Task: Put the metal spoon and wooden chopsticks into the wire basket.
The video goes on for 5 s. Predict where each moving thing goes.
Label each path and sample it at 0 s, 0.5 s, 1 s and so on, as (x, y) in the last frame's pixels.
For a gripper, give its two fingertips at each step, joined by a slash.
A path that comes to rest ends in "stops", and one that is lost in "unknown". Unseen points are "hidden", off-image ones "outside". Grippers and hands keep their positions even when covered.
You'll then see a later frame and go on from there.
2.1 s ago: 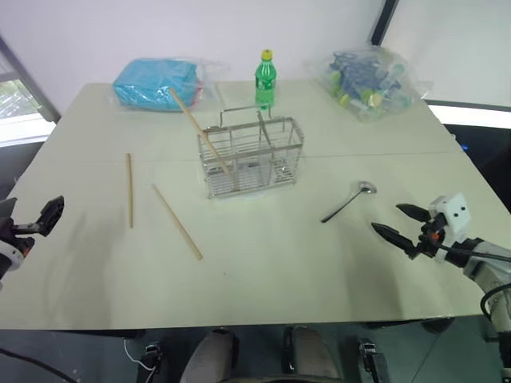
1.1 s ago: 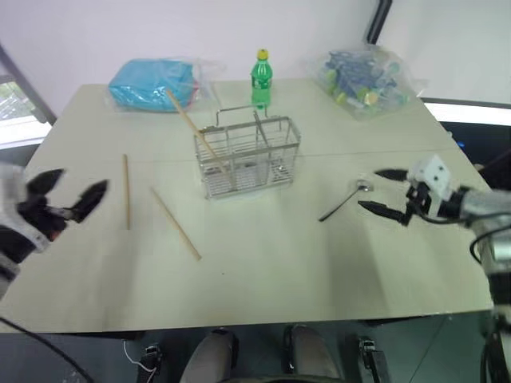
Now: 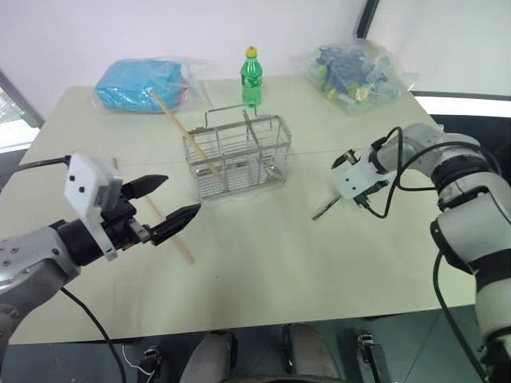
metal spoon: (341, 197) (331, 194) (298, 138) (257, 68) (262, 98) (268, 129) (274, 142) stops
wooden chopstick: (117, 195) (115, 196) (115, 196) (115, 196) (115, 196) (115, 196) (117, 195) (115, 195) (114, 195) (123, 164) (145, 88)
left gripper: (168, 177)/(200, 204) (164, 163)/(199, 190) (154, 148)/(189, 174) (143, 133)/(179, 159) (115, 136)/(154, 154) (80, 139)/(122, 148) (67, 151)/(107, 152) (78, 167)/(113, 166) (88, 183)/(120, 181) (105, 153)/(126, 150) (128, 60)/(139, 58)
right gripper: (331, 168)/(351, 197) (343, 187)/(347, 191) (306, 143)/(307, 148) (258, 89)/(256, 94) (277, 63)/(271, 75) (299, 22)/(288, 46) (305, 78)/(298, 115) (305, 120)/(295, 154) (306, 162)/(292, 193) (308, 178)/(292, 208) (313, 176)/(296, 204)

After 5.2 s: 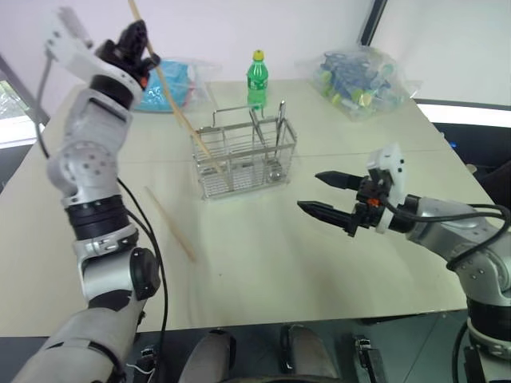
wooden chopstick: (154, 57) (188, 76) (203, 107) (206, 114) (209, 114) stops
wooden chopstick: (170, 223) (170, 223) (170, 223) (170, 223) (170, 223) (170, 223) (170, 224) (169, 226) (131, 204) (105, 82) (162, 80)
left gripper: (137, 22)/(144, 22) (182, 60)/(188, 59) (180, 77)/(211, 71) (160, 110)/(196, 103) (137, 147)/(173, 142) (114, 184)/(150, 181) (133, 196)/(155, 193) (153, 204)/(159, 203) (108, 180)/(114, 178) (53, 35)/(59, 34) (125, 19)/(137, 19)
right gripper: (315, 176)/(297, 203) (322, 172)/(302, 197) (325, 169)/(303, 194) (320, 175)/(301, 202) (314, 183)/(298, 212) (307, 191)/(295, 223) (307, 190)/(294, 221) (307, 190)/(292, 220) (306, 189)/(294, 221) (308, 176)/(294, 207) (315, 174)/(298, 202)

